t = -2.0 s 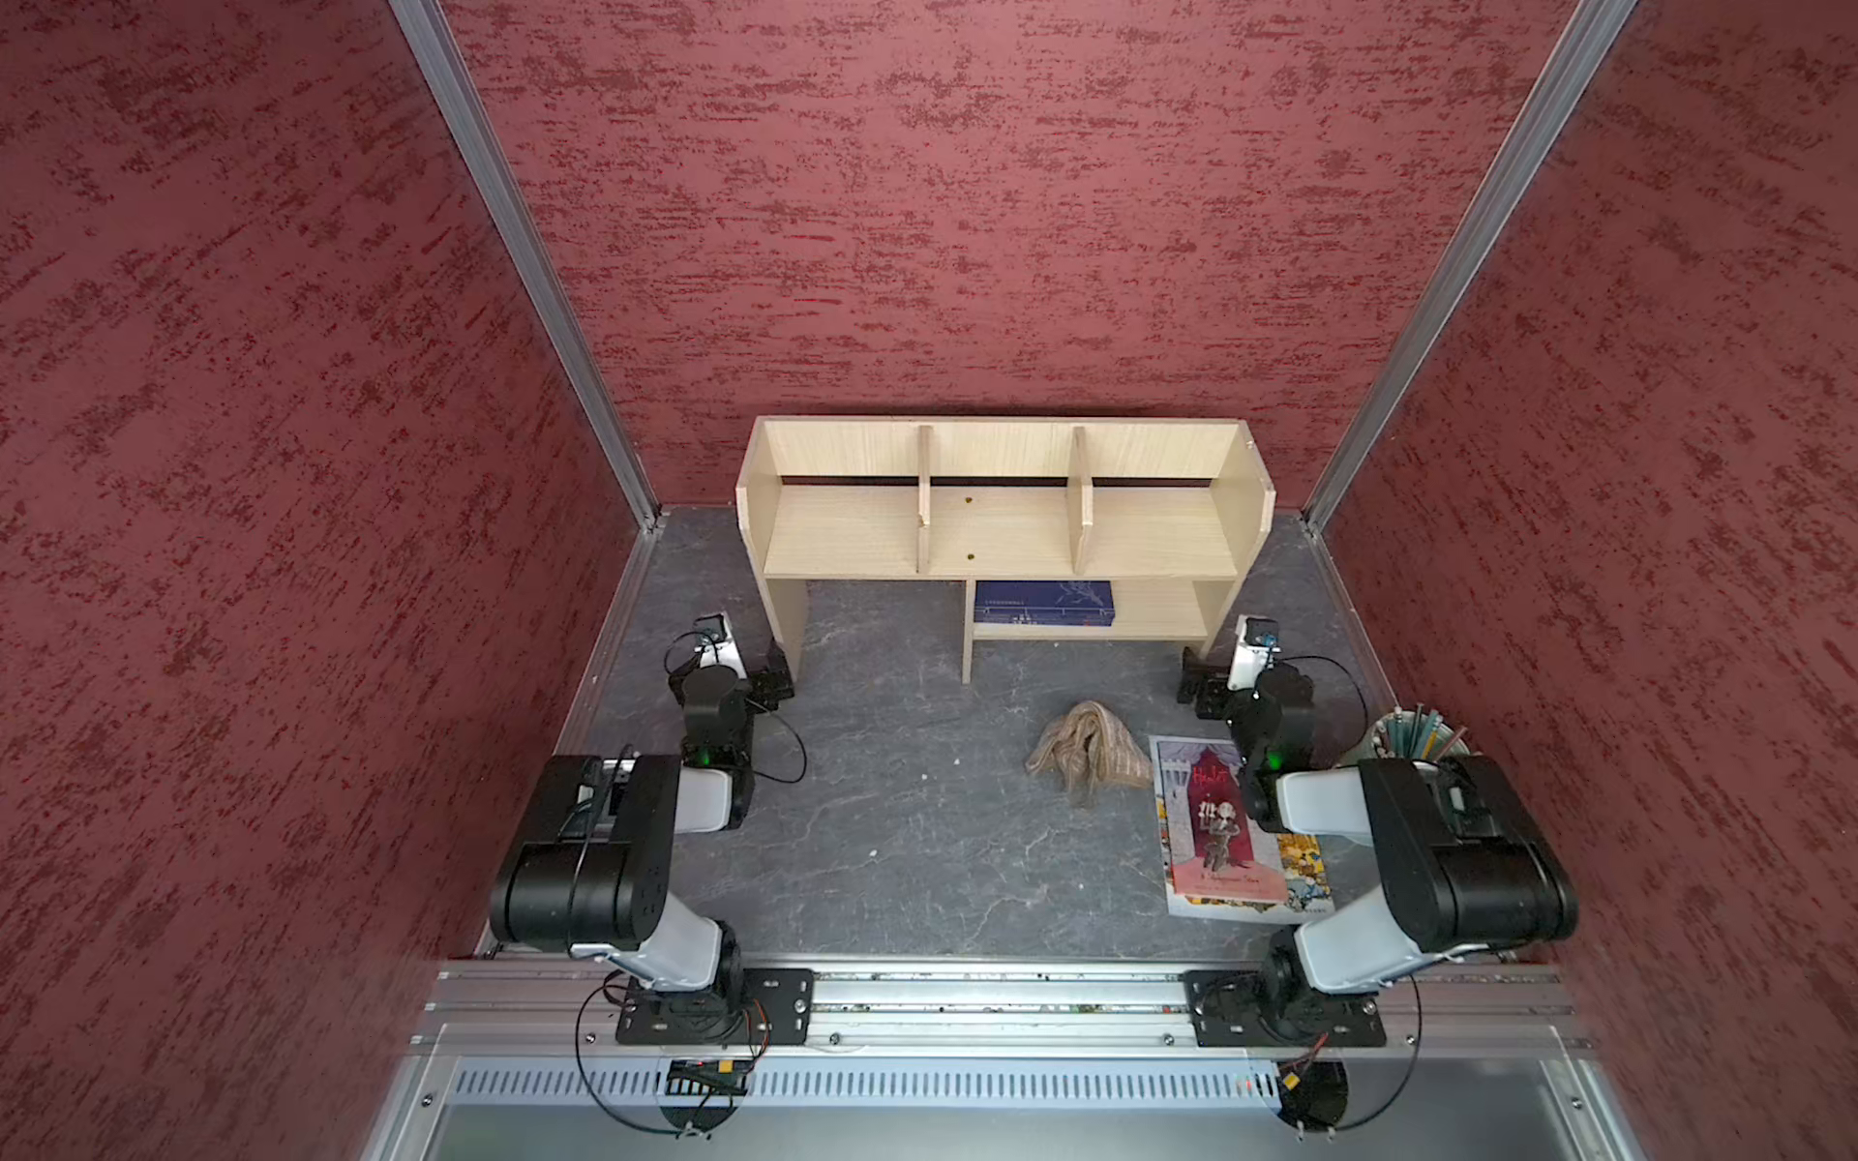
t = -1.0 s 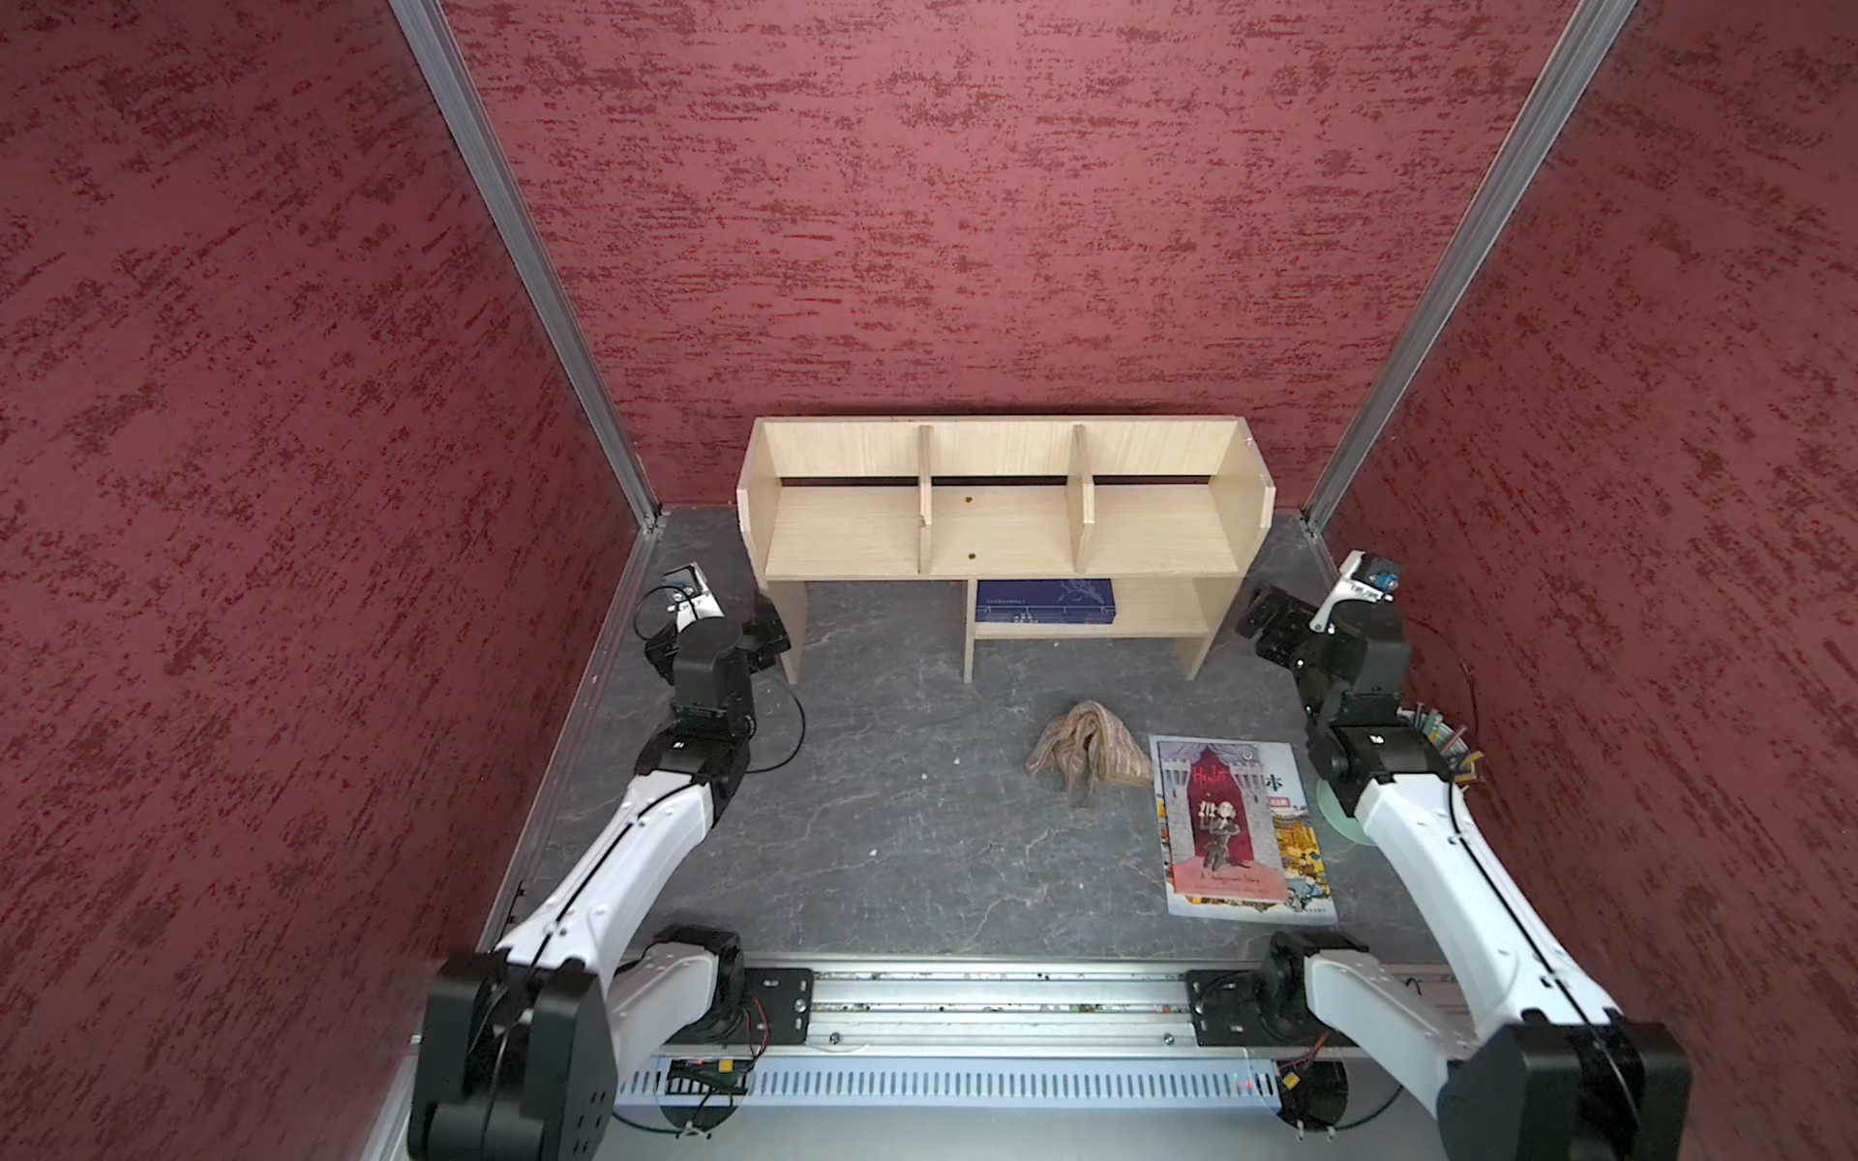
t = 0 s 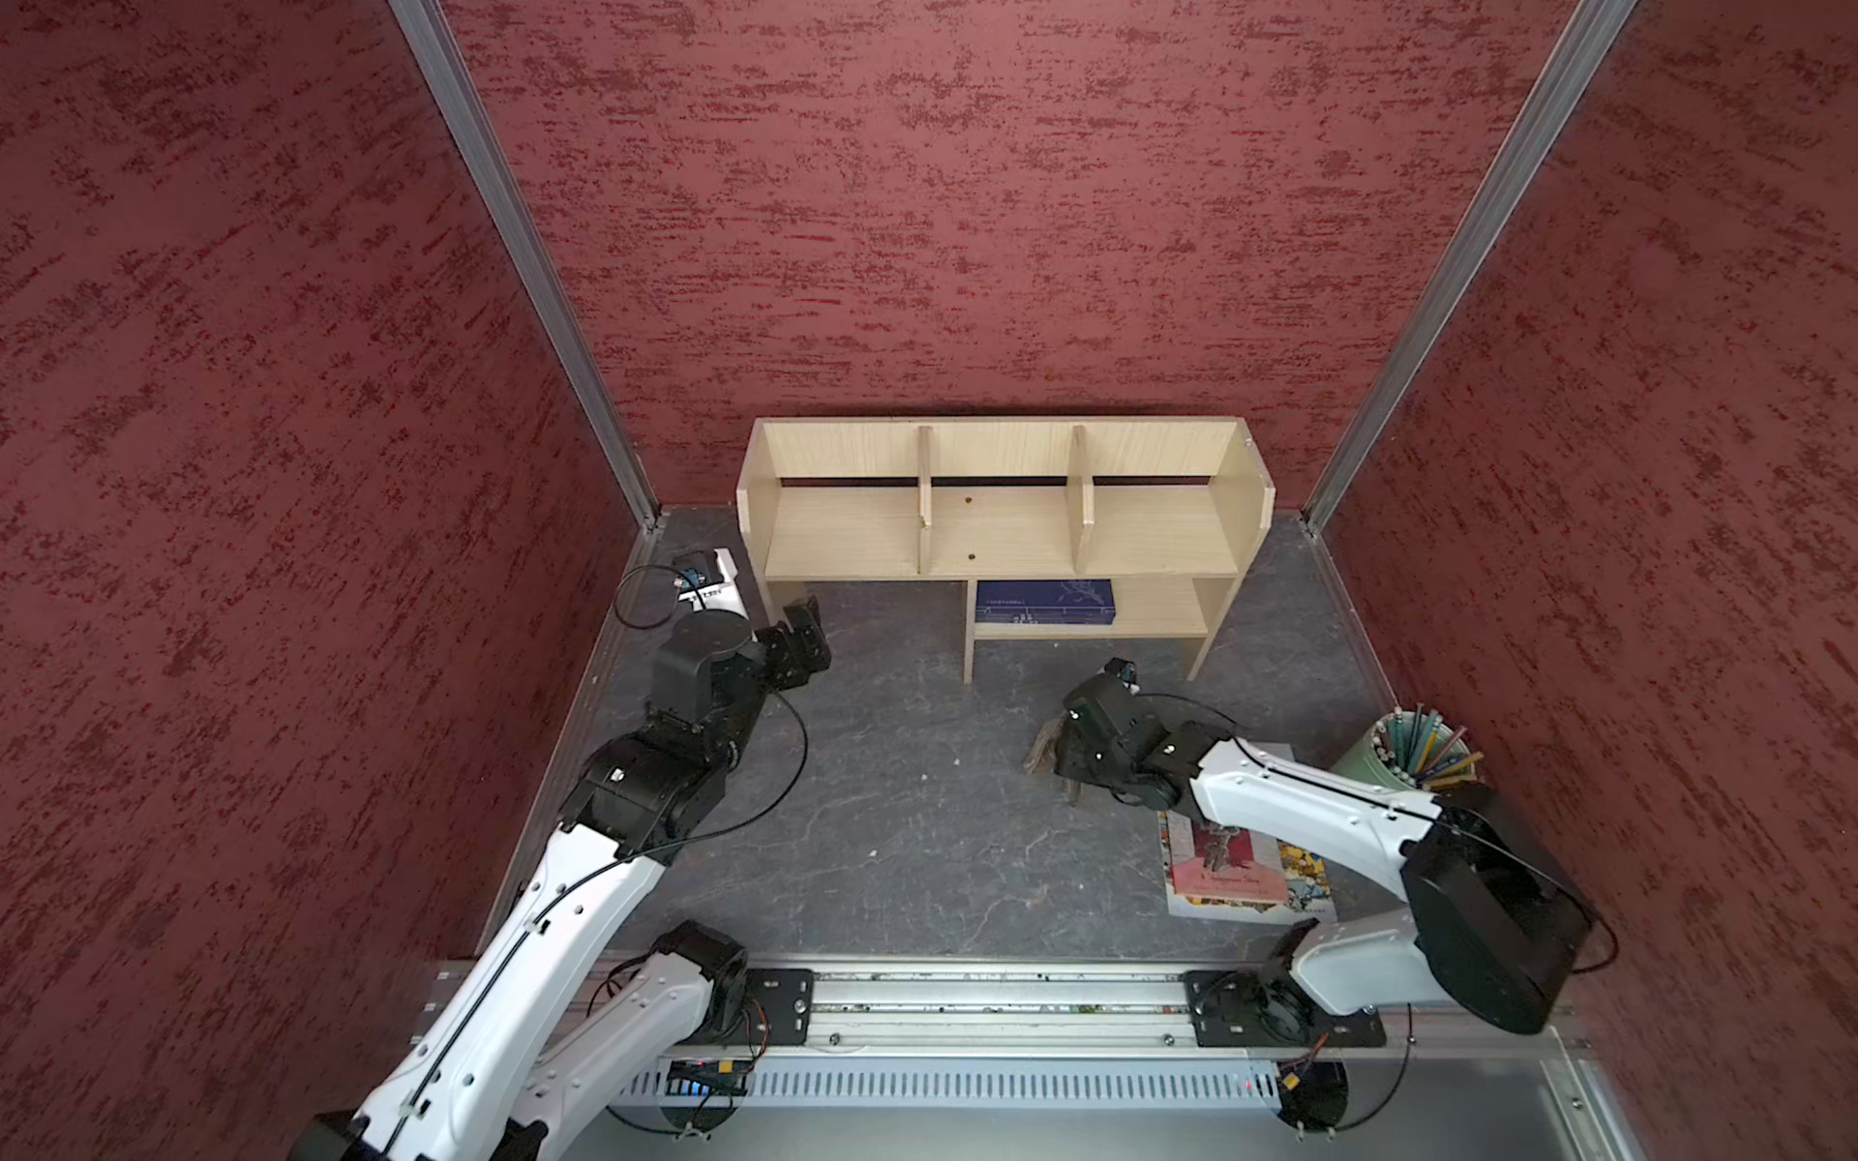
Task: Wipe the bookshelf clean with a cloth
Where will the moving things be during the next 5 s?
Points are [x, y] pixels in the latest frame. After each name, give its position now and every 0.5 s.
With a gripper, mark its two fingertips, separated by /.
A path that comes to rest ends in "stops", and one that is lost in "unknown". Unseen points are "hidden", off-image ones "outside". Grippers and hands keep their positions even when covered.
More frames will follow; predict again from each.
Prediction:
beige striped cloth: [1086, 746] [1036, 708] [935, 605] [964, 612] [970, 617] [967, 621] [918, 611] [866, 618] [960, 623] [1186, 601] [1113, 608]
robot's left gripper: [736, 619]/[811, 600] [725, 589]/[798, 566] [740, 525]/[798, 506] [741, 507]/[790, 492] [708, 460]/[771, 441] [746, 473]/[768, 468] [748, 492]/[762, 491] stops
robot's right gripper: [1056, 748]/[1094, 756] [1048, 712]/[1051, 712] [929, 619]/[931, 618] [972, 621]/[976, 620] [983, 633]/[986, 632] [988, 638]/[991, 637] [936, 604]/[939, 604] [784, 609]/[788, 608] [983, 610]/[986, 610] [1233, 583]/[1236, 584] [1123, 589]/[1126, 589]

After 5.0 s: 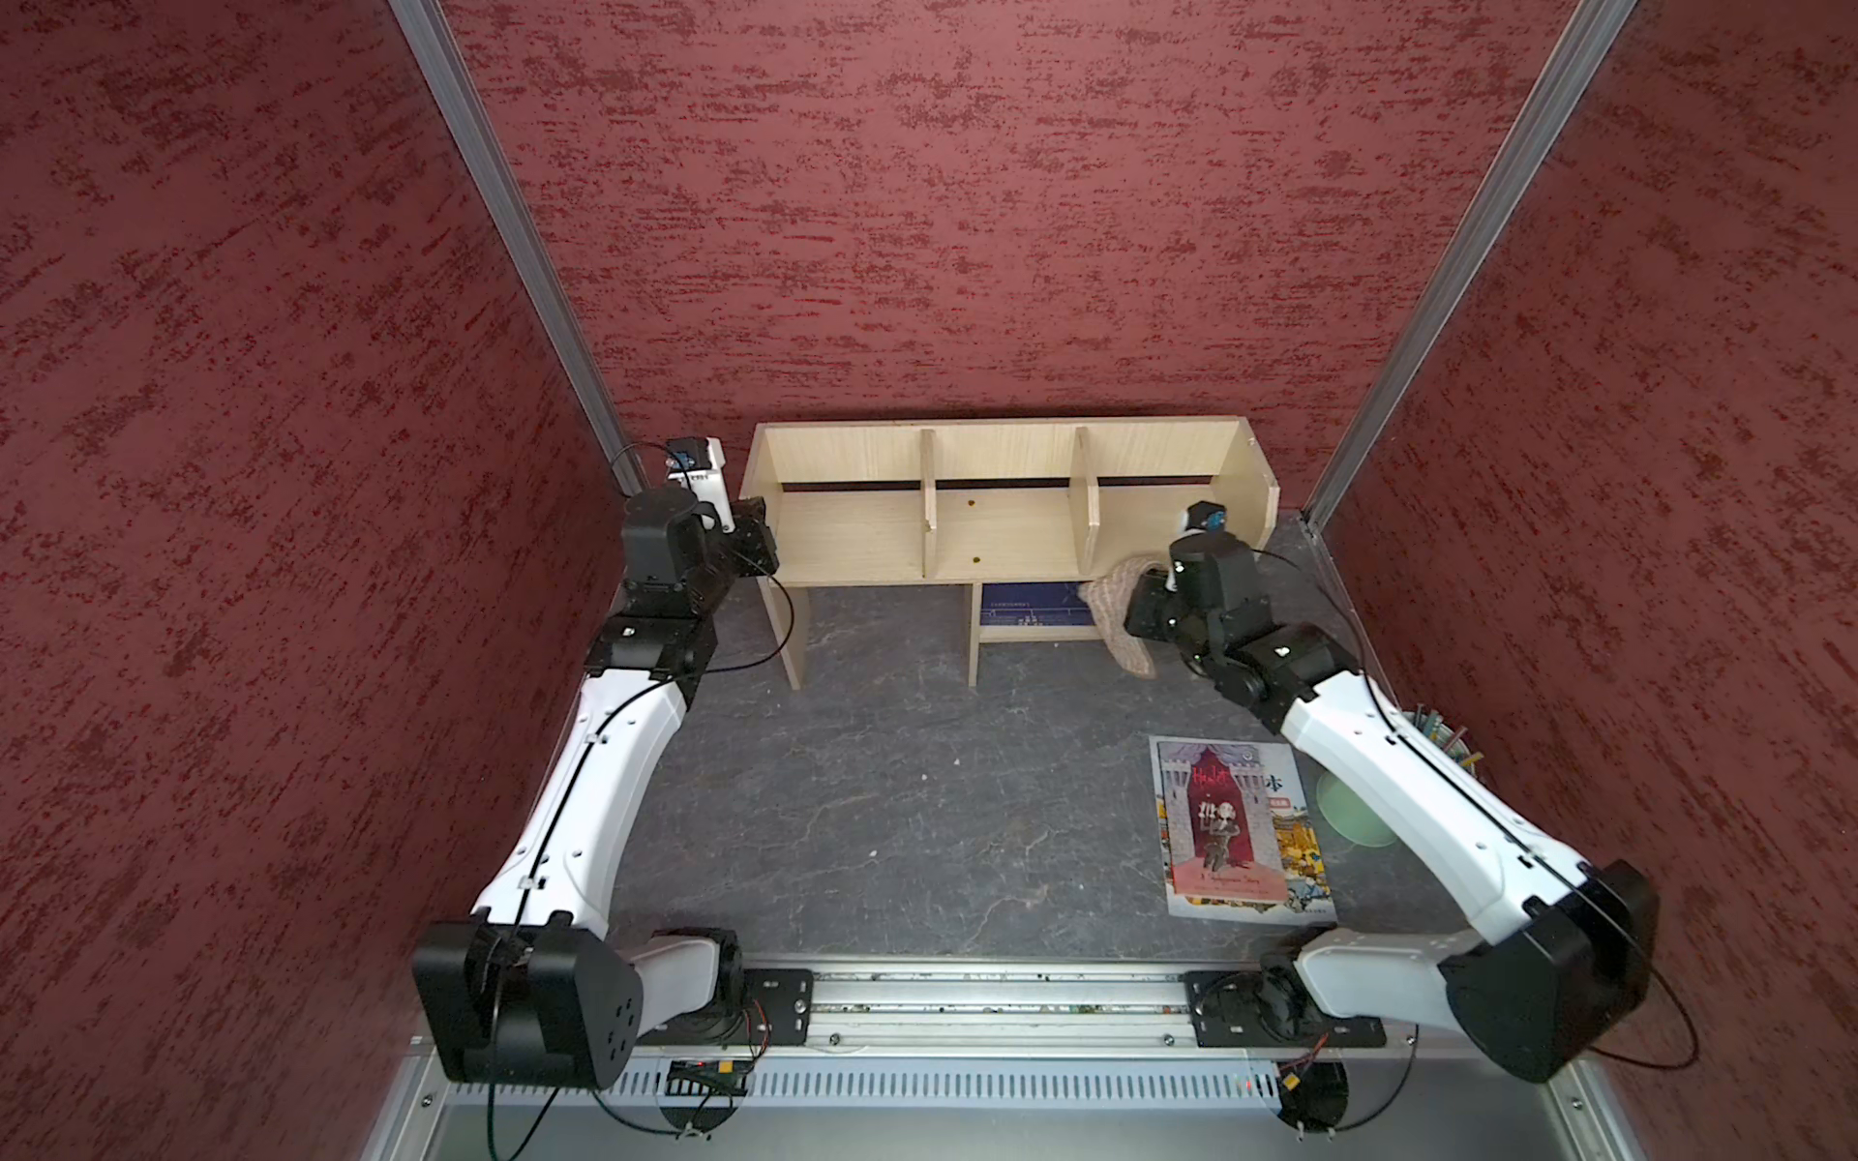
beige striped cloth: [1124, 607] [971, 628] [961, 700] [1042, 675] [1168, 671] [1096, 640] [1013, 610] [1133, 601] [1208, 607] [1218, 609] [1187, 658]
robot's right gripper: [1141, 587]/[1143, 588] [982, 611]/[985, 611] [982, 693]/[985, 693] [1062, 656]/[1065, 656] [1239, 653]/[1242, 655] [1080, 663]/[1082, 663] [1013, 600]/[1016, 600] [1200, 577]/[1203, 578] [1222, 634]/[1225, 636] [1229, 623]/[1232, 624] [1220, 656]/[1223, 657]

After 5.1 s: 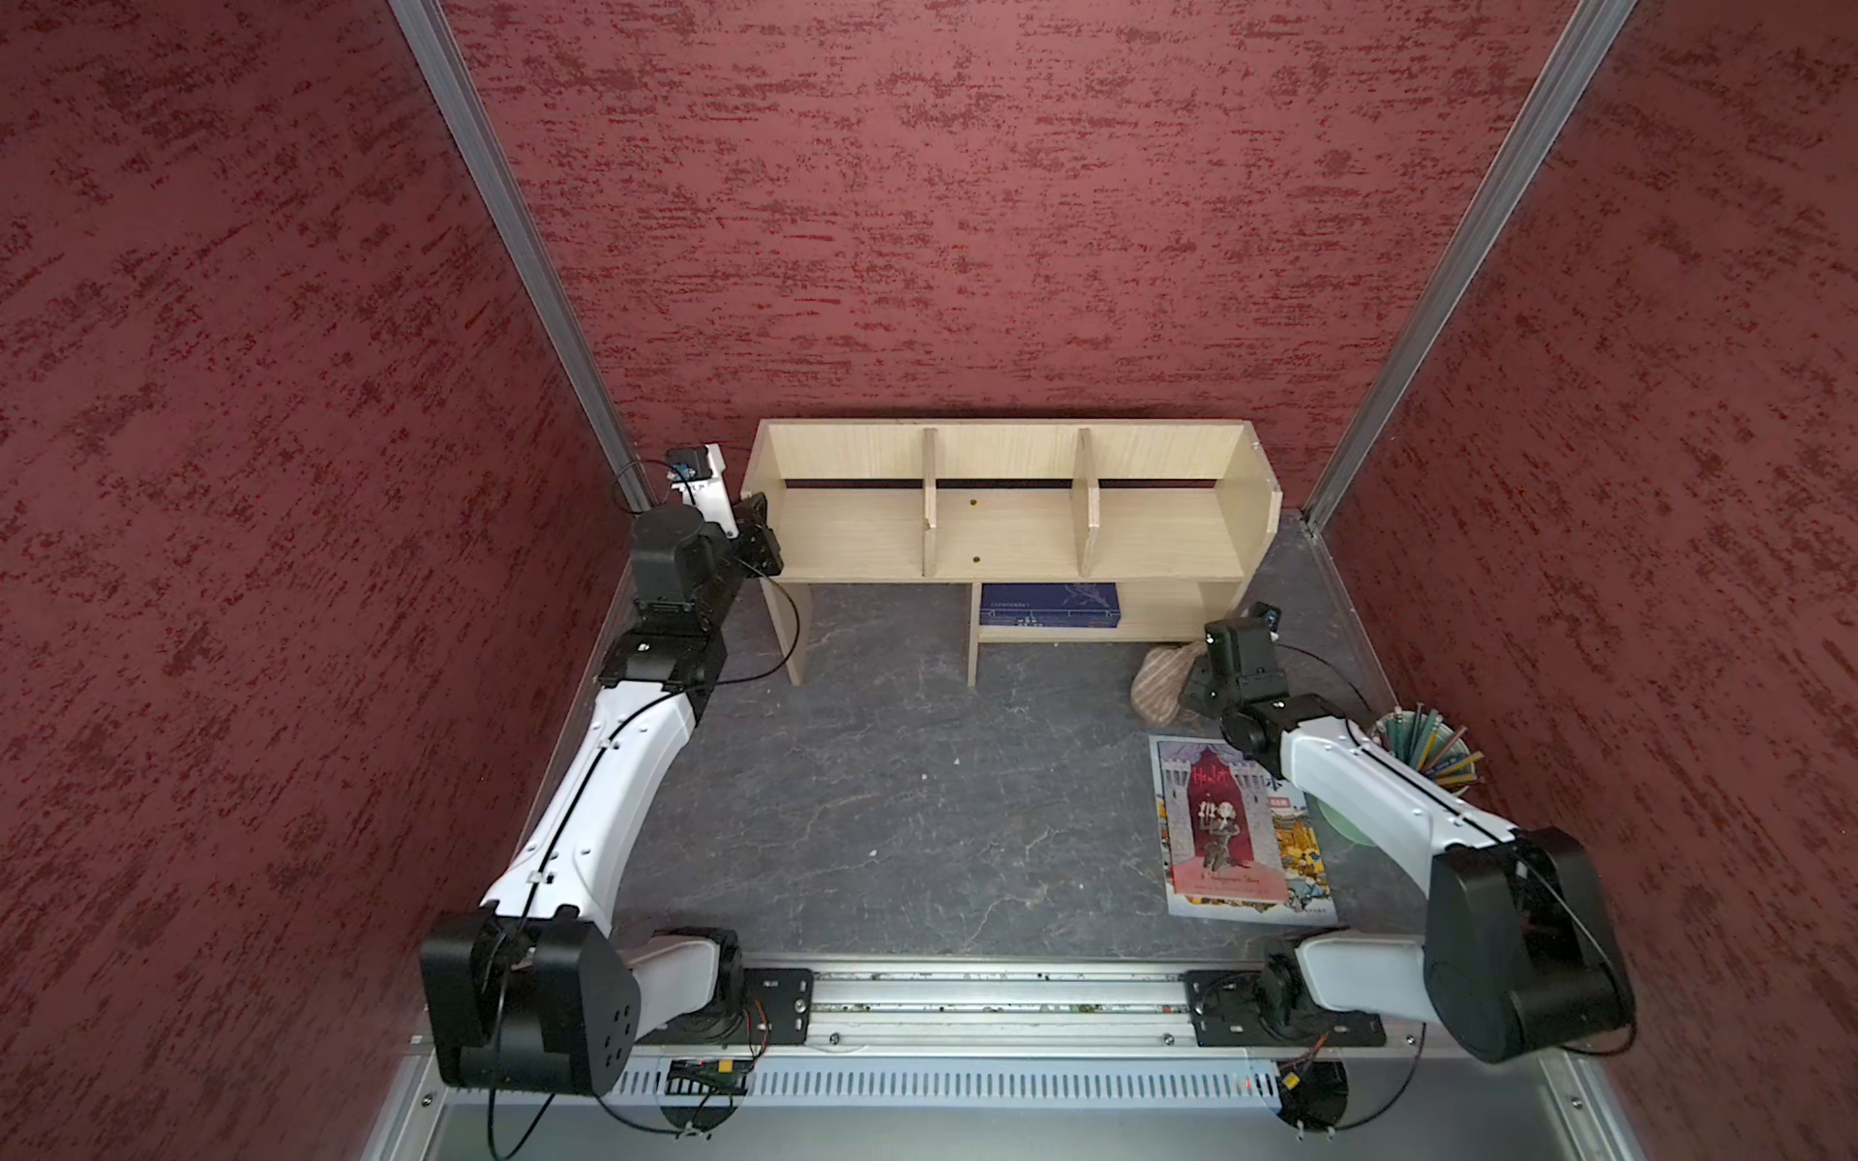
beige striped cloth: [1170, 682] [1097, 685] [976, 657] [899, 628] [863, 634] [885, 710] [1115, 572] [1133, 541] [1143, 539] [1142, 540] [1136, 503]
robot's right gripper: [1211, 679]/[1214, 680] [1119, 673]/[1122, 674] [965, 660]/[968, 659] [938, 597]/[941, 597] [814, 606]/[817, 605] [874, 694]/[876, 693] [1183, 525]/[1186, 526] [1135, 541]/[1162, 545] [1137, 515]/[1212, 530] [1141, 543]/[1150, 545] [1146, 514]/[1150, 514]

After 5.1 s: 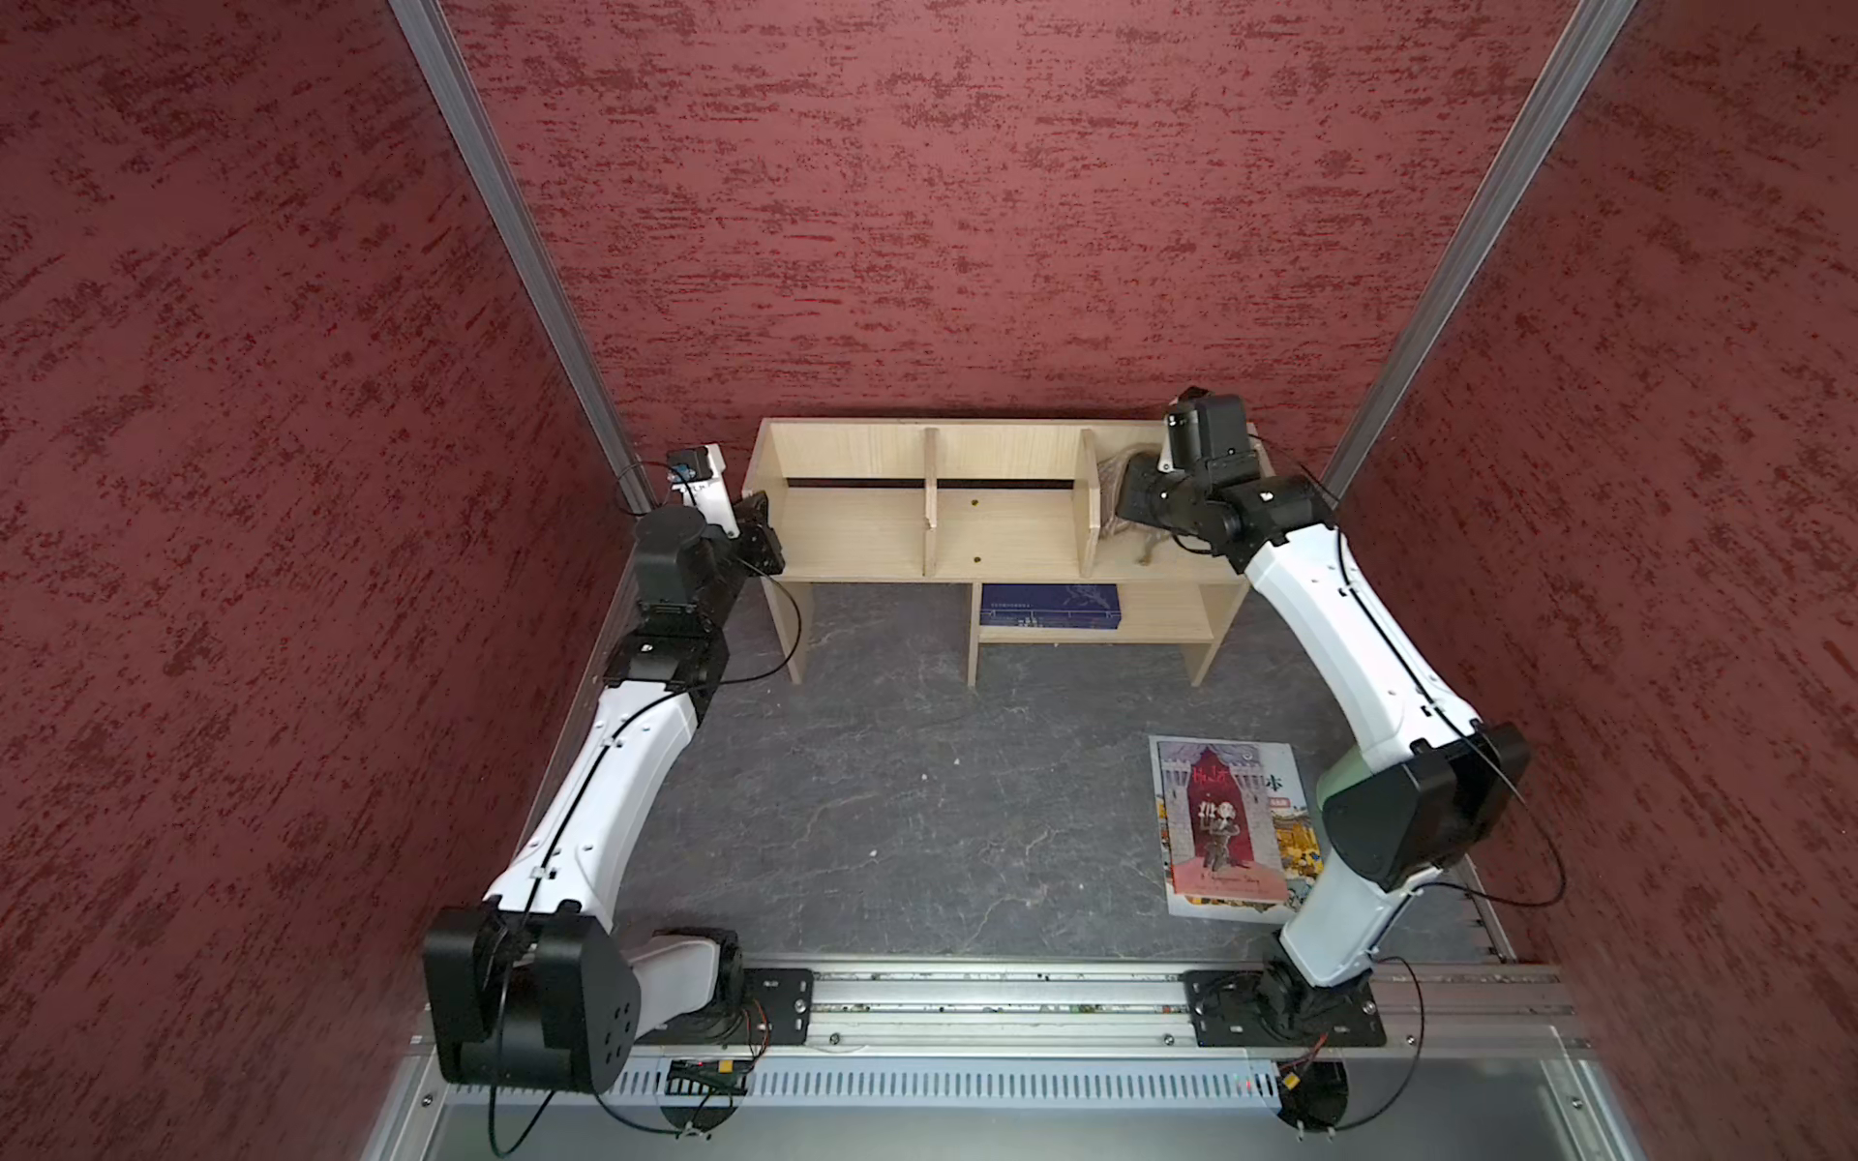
beige striped cloth: [1135, 493] [1164, 488] [1169, 528] [1164, 514] [1196, 452] [1159, 433] [1100, 459] [1087, 498] [1030, 488] [975, 519] [988, 511]
robot's right gripper: [1138, 487]/[1141, 488] [1229, 466]/[1232, 468] [1180, 548]/[1183, 549] [1167, 528]/[1170, 529] [1282, 430]/[1286, 431] [1163, 421]/[1166, 422] [1103, 457]/[1106, 457] [1092, 546]/[1095, 546] [1046, 423]/[1049, 423] [980, 558]/[983, 558] [1045, 505]/[1048, 505]

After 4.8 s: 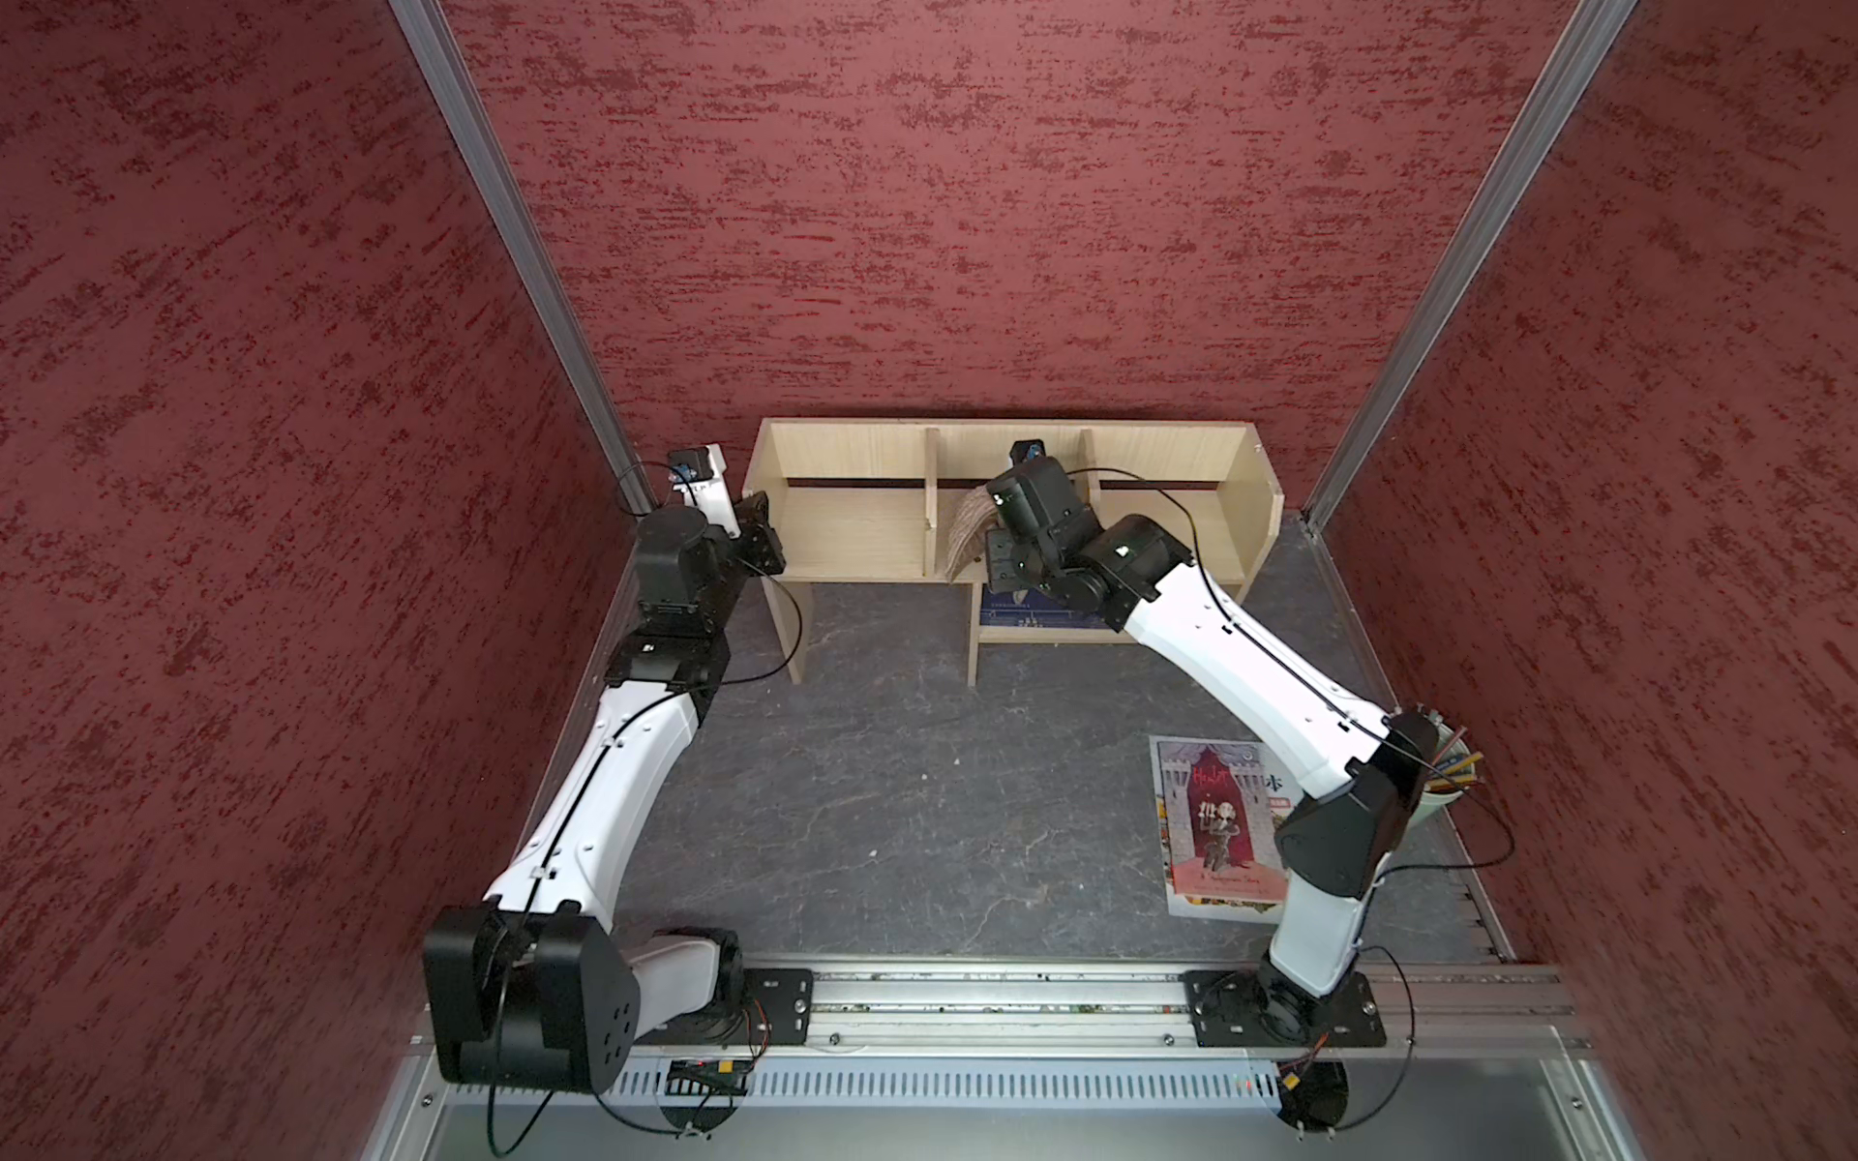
beige striped cloth: [981, 534] [995, 485] [971, 520] [1016, 493] [988, 478] [972, 508] [981, 475] [963, 469] [1020, 495] [998, 528] [986, 526]
robot's right gripper: [1017, 542]/[1020, 541] [1024, 470]/[1028, 470] [980, 533]/[983, 533] [1050, 488]/[1053, 488] [983, 459]/[987, 459] [1009, 539]/[1012, 538] [1044, 442]/[1048, 442] [979, 461]/[983, 461] [1062, 471]/[1066, 471] [1025, 539]/[1029, 539] [988, 533]/[992, 533]

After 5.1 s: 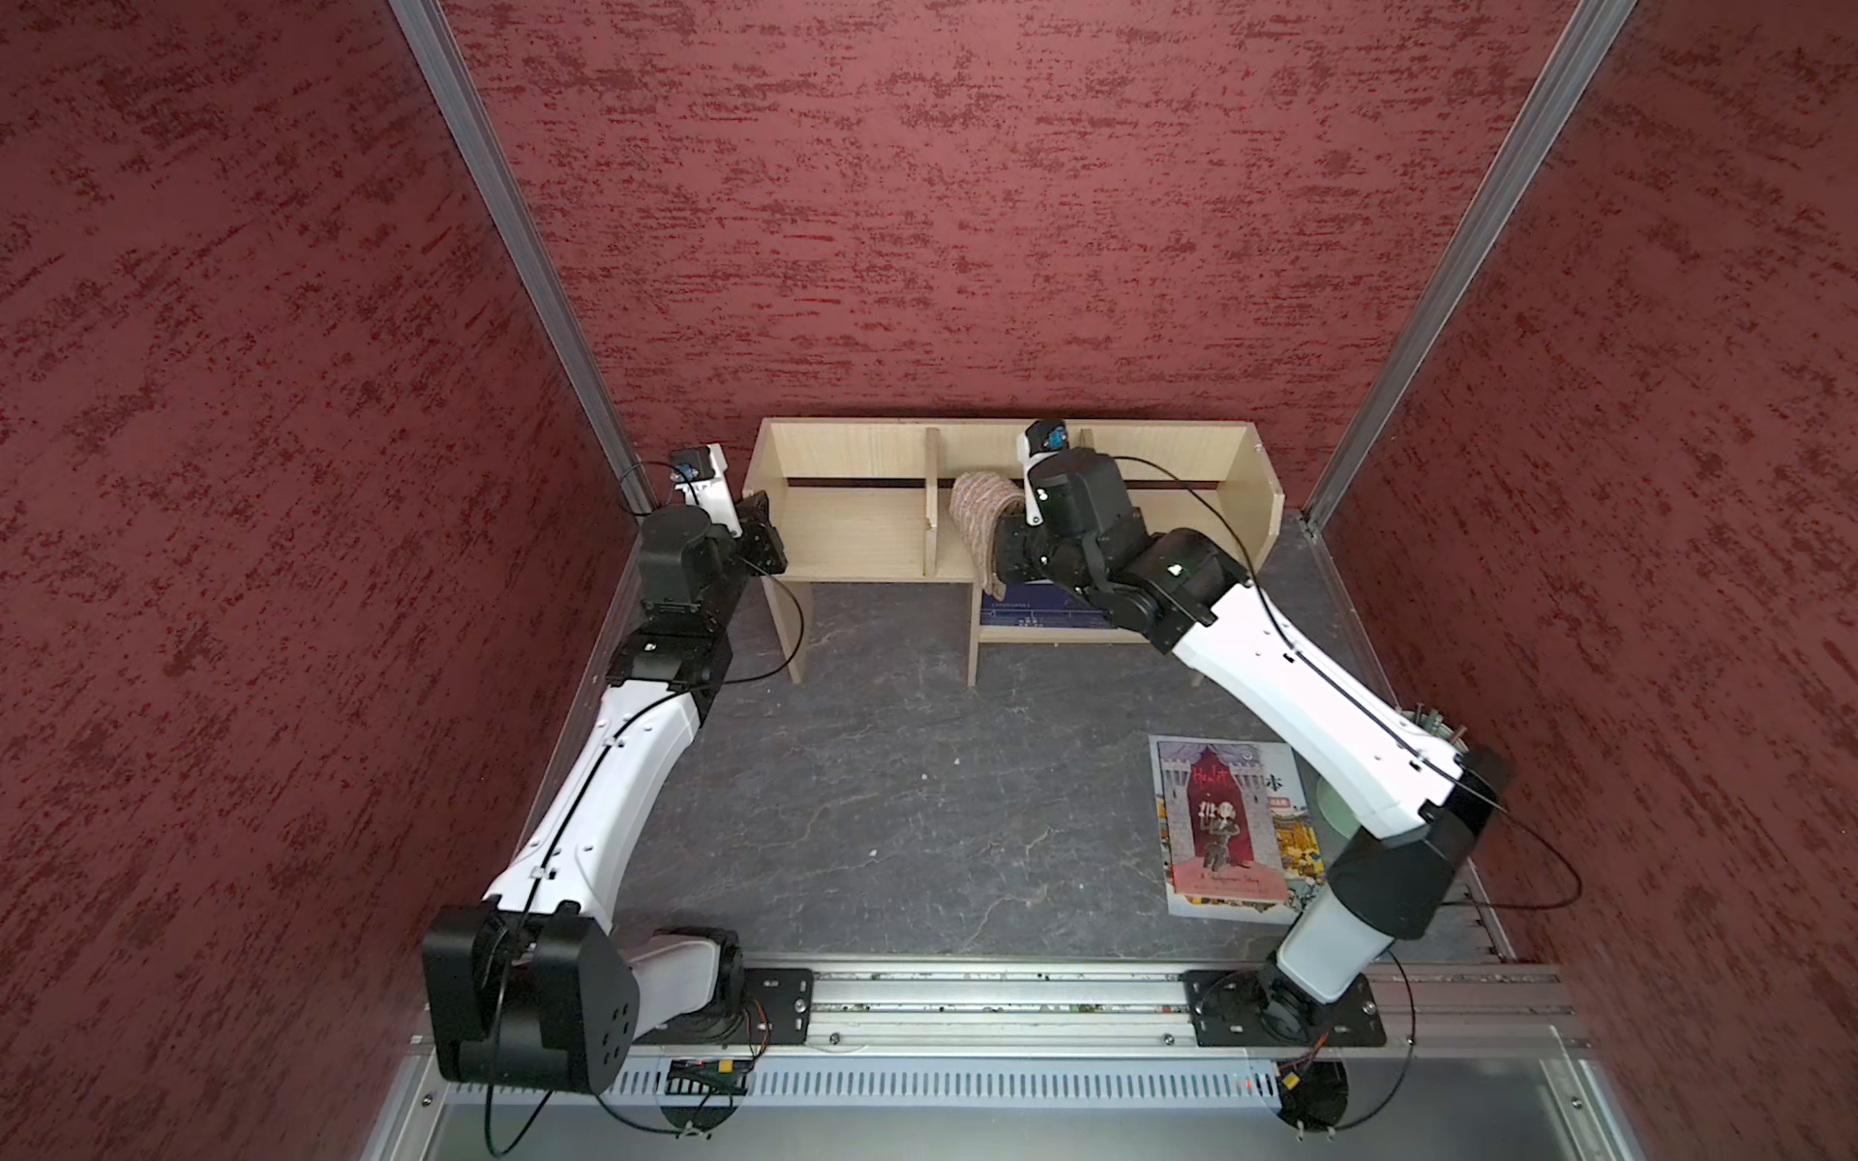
beige striped cloth: [987, 522] [1034, 508] [978, 514] [972, 505] [928, 493] [834, 464] [851, 500] [858, 504] [881, 516] [895, 515] [868, 435]
robot's left gripper: [753, 499]/[766, 498] [743, 504]/[783, 492] [871, 492]/[913, 500] [961, 523]/[970, 529] [916, 502]/[917, 503] [834, 475]/[836, 475] [840, 518]/[866, 513] [812, 528]/[867, 515] [861, 509]/[870, 508] [902, 546]/[903, 546] [823, 422]/[824, 422]
robot's right gripper: [1009, 522]/[1012, 521] [1053, 510]/[1056, 509] [1001, 516]/[1004, 515] [982, 499]/[984, 499] [995, 500]/[1026, 498] [1263, 440]/[1349, 463] [1240, 518]/[1305, 532] [1254, 527]/[1278, 532] stops

